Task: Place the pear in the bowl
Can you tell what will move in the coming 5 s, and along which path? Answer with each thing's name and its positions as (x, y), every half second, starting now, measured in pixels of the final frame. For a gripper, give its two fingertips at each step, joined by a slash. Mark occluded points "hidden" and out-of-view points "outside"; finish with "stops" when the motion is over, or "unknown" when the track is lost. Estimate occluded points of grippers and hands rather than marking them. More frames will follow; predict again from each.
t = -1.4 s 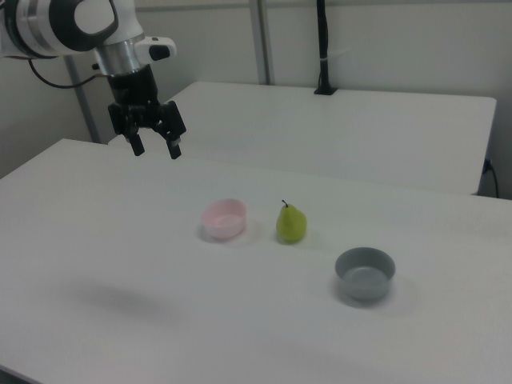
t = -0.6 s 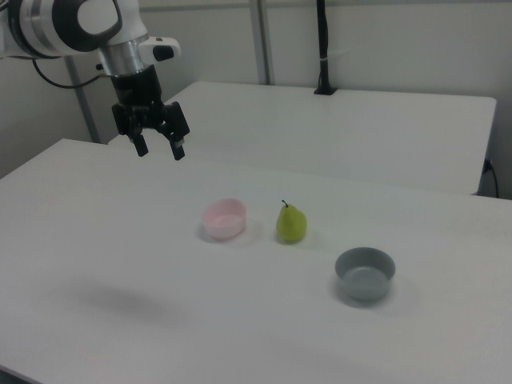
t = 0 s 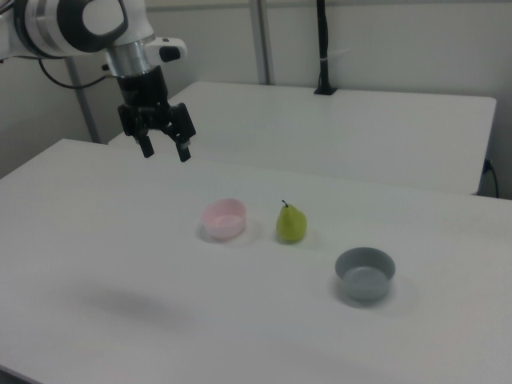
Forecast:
green pear: (291, 224) (291, 224) (291, 224) (291, 224) (291, 224) (291, 224) (292, 224) (292, 224) (293, 219) (295, 205) (291, 189)
gripper: (186, 158)/(153, 155) (207, 166)/(174, 162) (233, 181)/(199, 175) (269, 196)/(237, 190) (298, 208)/(267, 201) (309, 211)/(279, 204) (309, 221)/(280, 214) (309, 228)/(281, 220) (308, 225)/(284, 219) (310, 209)/(286, 204) (308, 195)/(284, 190)

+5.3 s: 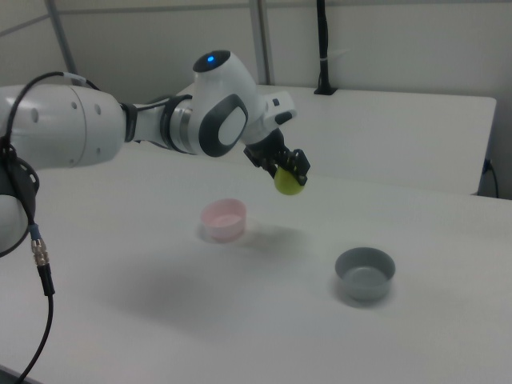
green pear: (289, 178) (260, 164) (240, 170) (225, 185) (220, 194) (220, 200) (220, 206) (220, 211) (221, 215) stops
gripper: (304, 181)/(279, 176) (281, 163)/(257, 160) (241, 166)/(218, 164) (235, 187)/(212, 185) (234, 197)/(211, 196) (237, 203)/(214, 202) (234, 206)/(211, 206) (236, 205)/(207, 205) (238, 196)/(209, 197) (232, 175)/(203, 175) (210, 157)/(180, 155)

